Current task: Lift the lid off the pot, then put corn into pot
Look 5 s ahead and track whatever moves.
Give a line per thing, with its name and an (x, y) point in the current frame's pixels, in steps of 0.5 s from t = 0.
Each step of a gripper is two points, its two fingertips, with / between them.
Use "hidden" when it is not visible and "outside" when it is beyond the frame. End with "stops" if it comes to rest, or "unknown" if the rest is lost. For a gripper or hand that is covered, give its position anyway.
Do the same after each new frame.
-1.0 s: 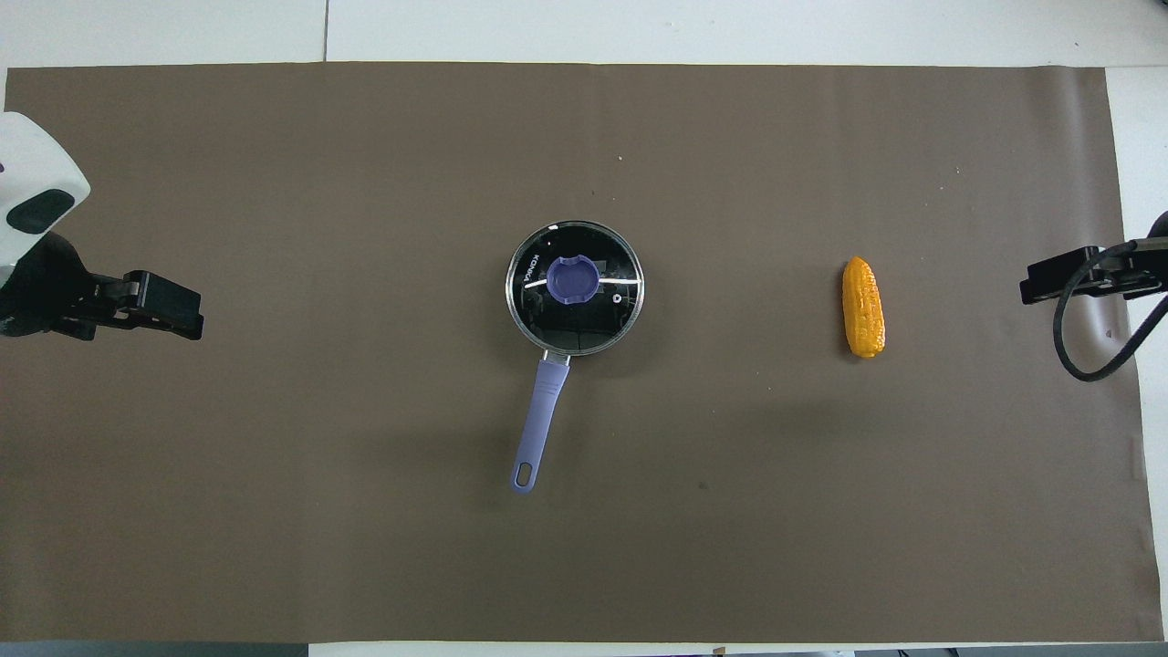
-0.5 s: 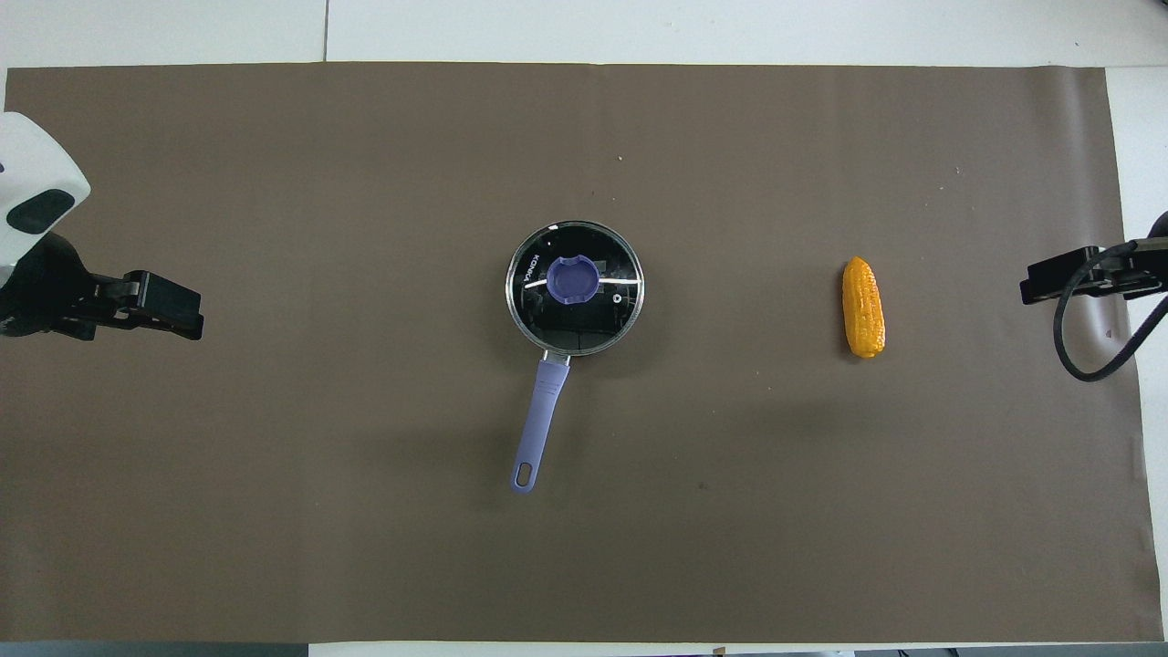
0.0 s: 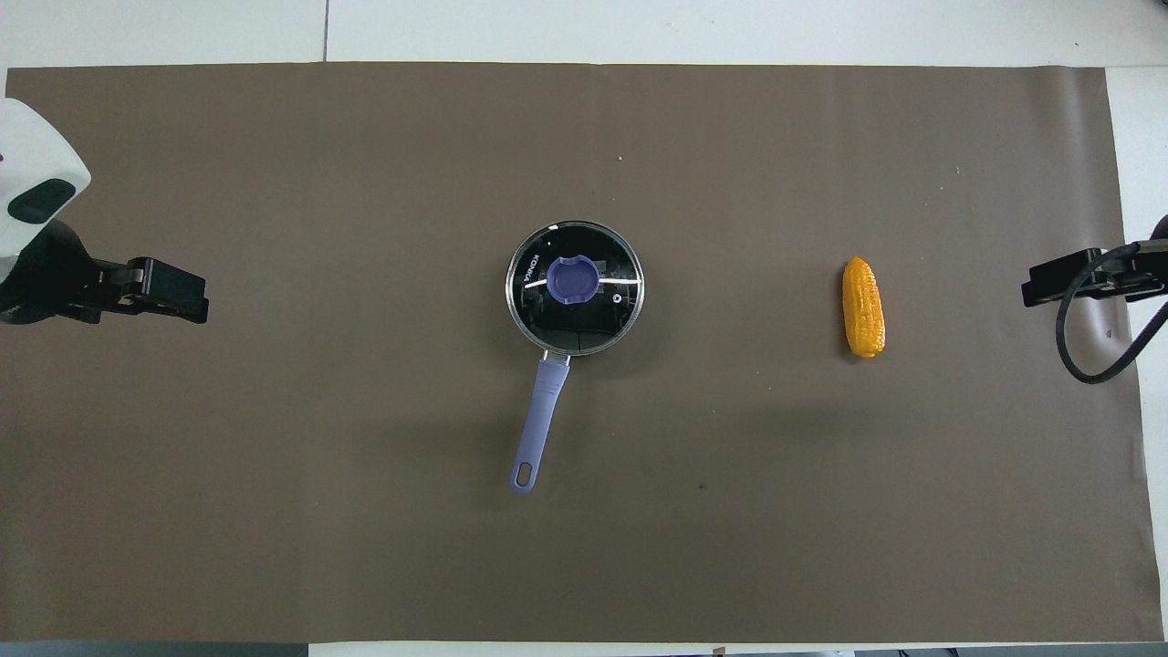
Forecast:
glass lid with purple knob: (575, 288) (575, 288) (575, 288) (575, 288) (575, 288) (575, 288) (574, 288) (573, 288) (518, 276) (412, 251) (259, 239)
yellow corn cob: (863, 307) (863, 307) (863, 307) (863, 307) (861, 307) (854, 307) (847, 281) (832, 274) (790, 265) (730, 261) hidden
robot's left gripper: (196, 310)/(95, 311) (332, 283)/(241, 289) (531, 256)/(451, 258) (608, 277)/(533, 273) (608, 279)/(535, 274) (606, 278)/(535, 272) (605, 278)/(535, 272) (596, 279)/(546, 274) (597, 279)/(546, 275) (514, 256)/(455, 258) (263, 220)/(206, 226)
robot's right gripper: (1127, 289)/(1031, 294) (1060, 289)/(975, 293) (930, 289)/(858, 292) (912, 302)/(846, 304) (880, 311)/(847, 312) (869, 315)/(843, 316) (857, 284)/(829, 287) (846, 275)/(817, 278) (836, 258)/(807, 260) (803, 263)/(773, 265) (658, 279)/(628, 282)

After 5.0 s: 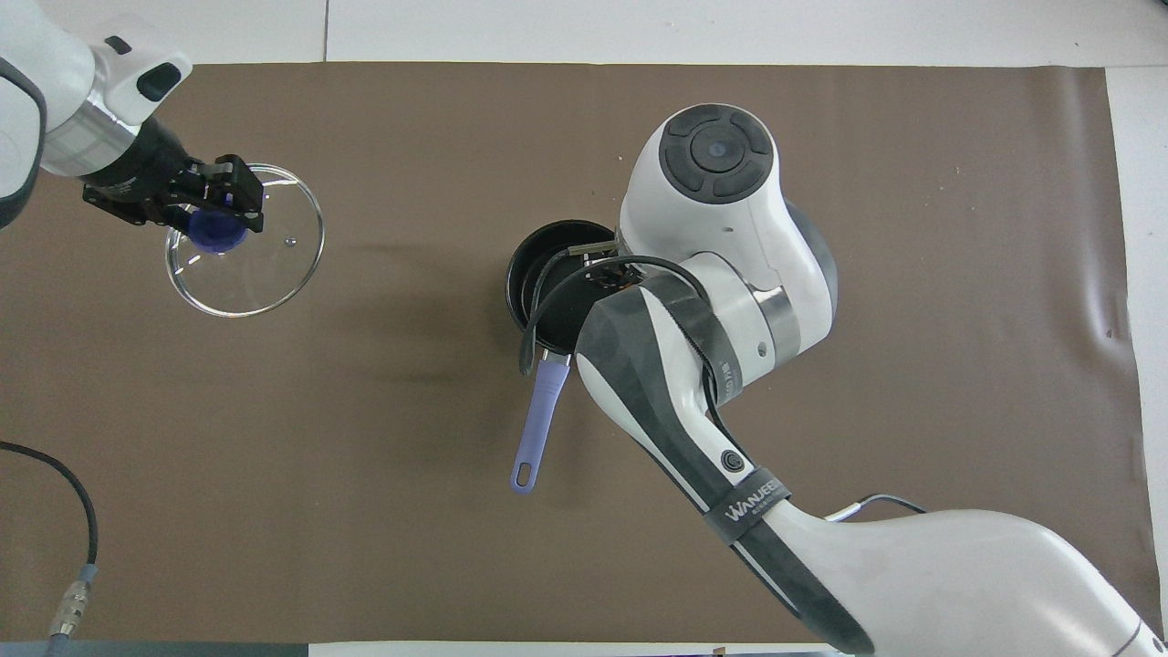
glass lid with purple knob: (245, 239) (196, 297) (201, 319) (213, 328) stops
robot's left gripper: (249, 223)/(192, 229) (202, 286)/(150, 291) (205, 310)/(158, 310) (218, 320)/(172, 319) (222, 321)/(166, 317) (220, 284)/(150, 271) (202, 276)/(118, 263) (155, 327)/(60, 316) (140, 329)/(40, 321) stops
robot's right gripper: (652, 281)/(622, 284) (597, 291)/(569, 293) (600, 287)/(572, 288) (604, 289)/(577, 291) (641, 268)/(571, 272) (859, 233)/(774, 243) (1037, 228)/(941, 240) (1099, 273)/(1000, 284) (1100, 277)/(1003, 285) (1136, 278)/(1037, 282) (1138, 284)/(1039, 288)

